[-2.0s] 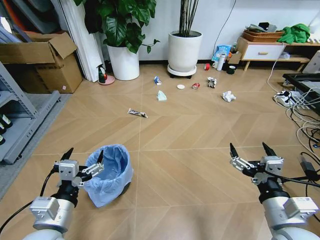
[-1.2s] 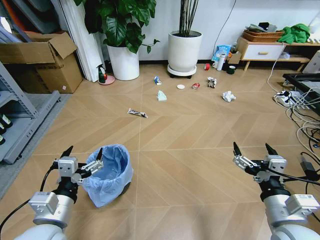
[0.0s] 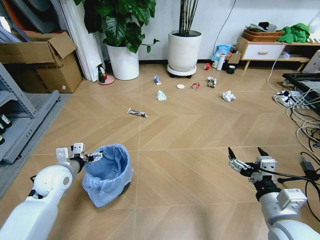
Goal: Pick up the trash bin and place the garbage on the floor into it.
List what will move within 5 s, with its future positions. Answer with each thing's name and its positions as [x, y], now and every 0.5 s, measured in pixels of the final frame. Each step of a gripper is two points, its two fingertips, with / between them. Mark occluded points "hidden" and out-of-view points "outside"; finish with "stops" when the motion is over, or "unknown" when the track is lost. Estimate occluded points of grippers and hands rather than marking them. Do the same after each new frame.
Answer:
trash bin with blue liner: [109, 175] [109, 175] [109, 175] [109, 175] [109, 172] [108, 161] [108, 162] [109, 162] [110, 163] stops
black and white wrapper: [138, 113] [138, 113] [138, 113] [138, 113] [138, 113] [138, 113] [138, 113] [138, 116] [139, 122] [142, 132] [146, 145]
light blue face mask: [162, 96] [162, 96] [162, 96] [162, 96] [162, 96] [162, 96] [162, 96] [162, 98] [164, 103] [168, 110] [173, 119]
blue and white carton: [158, 80] [158, 80] [158, 80] [158, 80] [158, 80] [158, 80] [158, 80] [158, 82] [160, 86] [163, 91] [166, 97]
robot's left gripper: [84, 154]/[102, 153] [85, 160]/[101, 158] [85, 161]/[101, 160] [89, 162]/[97, 161] [94, 162]/[94, 162] [89, 154]/[89, 154] [87, 154]/[87, 154] [87, 154]/[88, 154] [89, 153]/[89, 153] stops
robot's right gripper: [256, 148]/[231, 149] [257, 149]/[231, 150] [257, 150]/[232, 150] [258, 150]/[232, 150] [259, 149]/[233, 149] [263, 145]/[237, 144] [265, 143]/[238, 143] [264, 144]/[237, 144] stops

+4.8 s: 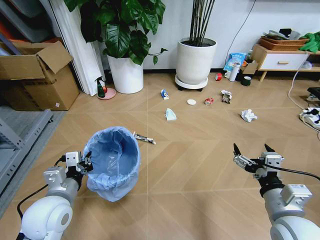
trash bin with blue liner: [112, 163] [112, 163] [112, 163] [111, 163] [109, 163] [103, 162] [101, 162] [102, 162] [103, 161] [104, 160] [110, 161]
black and white wrapper: [144, 139] [149, 154] [156, 172] [159, 181] [159, 182] [159, 182] [159, 182] [159, 180] [160, 176] [160, 171] [145, 151]
light blue face mask: [170, 115] [177, 126] [185, 139] [189, 145] stops
blue and white carton: [165, 94] [169, 102] [176, 111] [178, 115] stops
robot's left gripper: [90, 153]/[90, 153] [91, 153]/[91, 153] [91, 153]/[91, 153] [89, 153]/[89, 153] [87, 155]/[87, 155] [80, 154]/[80, 154] [80, 154]/[80, 154] [80, 153]/[80, 153] [80, 151]/[81, 151] [82, 152]/[82, 151] [87, 157]/[87, 157]
robot's right gripper: [263, 145]/[236, 145] [261, 145]/[234, 145] [260, 145]/[234, 146] [255, 147]/[231, 149] [220, 149]/[204, 158] [181, 164]/[172, 176] [165, 174]/[157, 187] [161, 178]/[154, 189] [160, 182]/[158, 186] [162, 180]/[162, 180] [161, 140]/[161, 140]

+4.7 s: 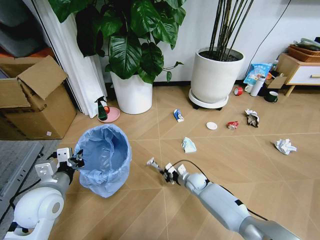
trash bin with blue liner: [104, 160] [114, 162] [124, 164] [123, 163] [120, 163] [115, 164] [115, 163] [118, 163] stops
black and white wrapper: [160, 170] [135, 139] [110, 109] [108, 129] [117, 157] [111, 161] [112, 159] [114, 160] [114, 160] stops
light blue face mask: [189, 145] [189, 145] [189, 145] [189, 145] [189, 145] [189, 145] [189, 148] [192, 161] [197, 179] [198, 187] [189, 187]
blue and white carton: [178, 116] [178, 116] [178, 116] [178, 116] [178, 116] [178, 116] [179, 117] [181, 125] [183, 137] [185, 142] [178, 142]
robot's left gripper: [82, 152]/[82, 152] [94, 159]/[94, 159] [106, 153]/[106, 153] [104, 151]/[104, 151] [102, 150]/[102, 150] [95, 152]/[95, 152] [96, 149]/[96, 149] [98, 150]/[98, 150] stops
robot's right gripper: [160, 170]/[160, 170] [157, 117]/[157, 118] [112, 116]/[111, 116] [109, 127]/[105, 130] [118, 122]/[104, 131] [175, 117]/[159, 123] [196, 140]/[180, 144] [203, 143]/[187, 147] [203, 145]/[186, 148] [205, 148]/[188, 152] [208, 153]/[191, 158]

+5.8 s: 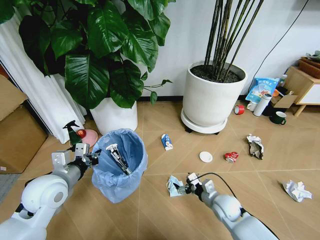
trash bin with blue liner: [119, 165] [119, 164] [118, 164] [118, 163] [117, 163] [122, 170] [129, 170] [129, 167] [128, 165] [128, 167] [130, 168]
black and white wrapper: [119, 160] [118, 160] [118, 158] [117, 158] [117, 157] [122, 164] [129, 164] [128, 162] stops
light blue face mask: [175, 187] [175, 187] [174, 187] [174, 180] [174, 173] [176, 128] [134, 127] [135, 147] [136, 166] [136, 171] [137, 172]
robot's left gripper: [100, 151]/[100, 151] [100, 151]/[100, 151] [99, 149]/[100, 149] [99, 148]/[99, 148] [98, 149]/[98, 149] [105, 155]/[105, 155] [113, 154]/[113, 154] stops
robot's right gripper: [187, 174]/[174, 183] [180, 178]/[169, 186] [176, 182]/[168, 188] [172, 184]/[170, 185] [174, 171]/[174, 171] [175, 129]/[175, 129] [132, 128]/[132, 128] [126, 140]/[121, 145] [133, 132]/[119, 142] [190, 131]/[174, 138] [203, 136]/[187, 141]

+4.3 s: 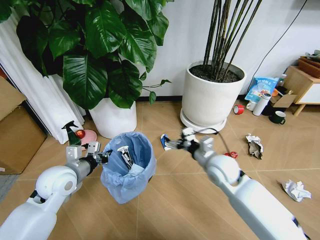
trash bin with blue liner: [128, 166] [129, 167] [130, 168] [130, 168] [130, 167] [127, 166] [123, 165] [113, 160] [113, 159] [115, 158] [116, 158]
black and white wrapper: [128, 160] [129, 160] [130, 160] [130, 160] [130, 159] [126, 158] [122, 158] [113, 152] [113, 151] [115, 150] [116, 150]
light blue face mask: [136, 171] [137, 172] [138, 173] [138, 172] [138, 171] [134, 170] [131, 169] [122, 164] [122, 163] [124, 162] [125, 162]
blue and white carton: [166, 142] [166, 142] [164, 142] [156, 144] [153, 153] [152, 159] [150, 166] stops
robot's left gripper: [111, 151]/[111, 151] [113, 153]/[113, 153] [114, 152]/[114, 152] [114, 152]/[114, 152] [114, 151]/[114, 151] [114, 151]/[114, 151] [107, 152]/[107, 152] [92, 146]/[92, 146] [95, 145]/[95, 145] stops
robot's right gripper: [177, 128]/[161, 135] [202, 135]/[186, 140] [203, 137]/[187, 141] [203, 137]/[187, 142] [202, 137]/[186, 142] [199, 137]/[183, 142] [185, 150]/[172, 157] [159, 157]/[146, 163] [159, 162]/[147, 169] [158, 164]/[146, 171] [155, 167]/[149, 170]

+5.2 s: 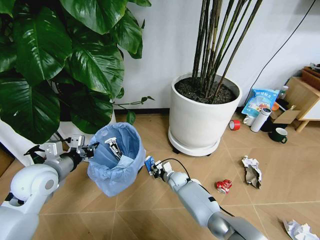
trash bin with blue liner: [117, 158] [118, 161] [122, 165] [132, 168] [138, 168] [137, 166] [135, 164] stops
black and white wrapper: [116, 151] [118, 153] [122, 157] [132, 160] [138, 159] [135, 159] [133, 157] stops
light blue face mask: [125, 162] [126, 165] [130, 169] [139, 172] [145, 171] [142, 169] [139, 167] stops
blue and white carton: [150, 166] [157, 155] [168, 136] [163, 122] [144, 130] [142, 159] [142, 164] stops
robot's left gripper: [98, 144]/[98, 144] [99, 145]/[99, 145] [104, 150]/[105, 150] [117, 152]/[117, 152] [125, 150]/[125, 150] [121, 149]/[121, 149] [117, 148]/[118, 148] stops
robot's right gripper: [154, 167]/[151, 170] [156, 162]/[156, 162] [170, 142]/[170, 142] [170, 125]/[170, 125] [147, 135]/[147, 135] [148, 135]/[138, 141] [193, 131]/[177, 139] [219, 171]/[205, 177] [209, 170]/[196, 176] [209, 175]/[196, 181] [206, 178]/[194, 184]

